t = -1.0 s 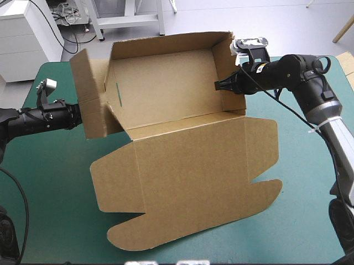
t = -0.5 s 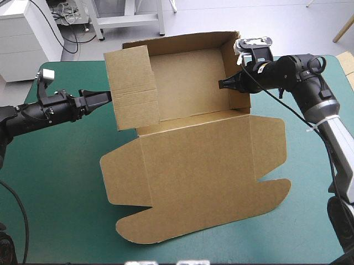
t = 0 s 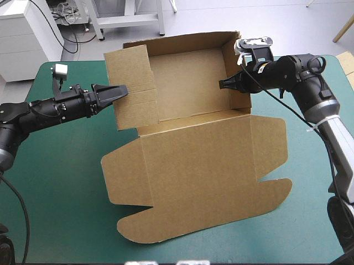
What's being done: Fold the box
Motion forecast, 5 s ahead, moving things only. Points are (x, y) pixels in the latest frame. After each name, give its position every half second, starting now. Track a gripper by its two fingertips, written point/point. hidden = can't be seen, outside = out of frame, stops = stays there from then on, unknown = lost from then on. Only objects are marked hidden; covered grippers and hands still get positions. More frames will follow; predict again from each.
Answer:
brown cardboard box: (191, 136) (195, 140) (183, 146) (185, 147) (186, 152) (192, 167) (195, 177) stops
left gripper: (126, 88)/(127, 92) (147, 98)/(147, 102) (131, 97)/(130, 109) (127, 96)/(124, 109) (121, 102)/(117, 108) (137, 113)/(133, 115) (153, 120)/(143, 119) (161, 119)/(140, 115) (161, 84)/(138, 87) (138, 47)/(119, 57) (108, 75)/(99, 96)
right gripper: (233, 83)/(237, 82) (230, 87)/(234, 86) (218, 94)/(222, 93) (218, 93)/(222, 92) (221, 97)/(225, 96) (230, 113)/(234, 113) (229, 124)/(245, 123) (222, 124)/(253, 122) (231, 107)/(265, 105) (239, 106)/(273, 103) (234, 118)/(268, 117)

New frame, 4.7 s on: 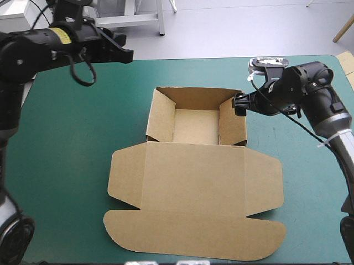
brown cardboard box: (195, 177) (195, 177) (195, 177) (195, 177) (238, 162) (304, 152) (315, 151) (318, 151) stops
left gripper: (124, 38)/(105, 49) (97, 103)/(95, 130) (82, 157)/(85, 191) (75, 168)/(77, 206) (76, 168)/(78, 207) (79, 170)/(80, 207) (78, 171)/(79, 210) (77, 172)/(77, 212) (78, 179)/(78, 222) (83, 193)/(83, 242) (87, 200)/(88, 250)
right gripper: (240, 113)/(274, 110) (230, 122)/(264, 122) (225, 127)/(257, 127) (237, 128)/(242, 127) (270, 109)/(275, 109) outside outside outside (316, 121)/(332, 133) (300, 162)/(286, 187) (302, 180)/(282, 212)

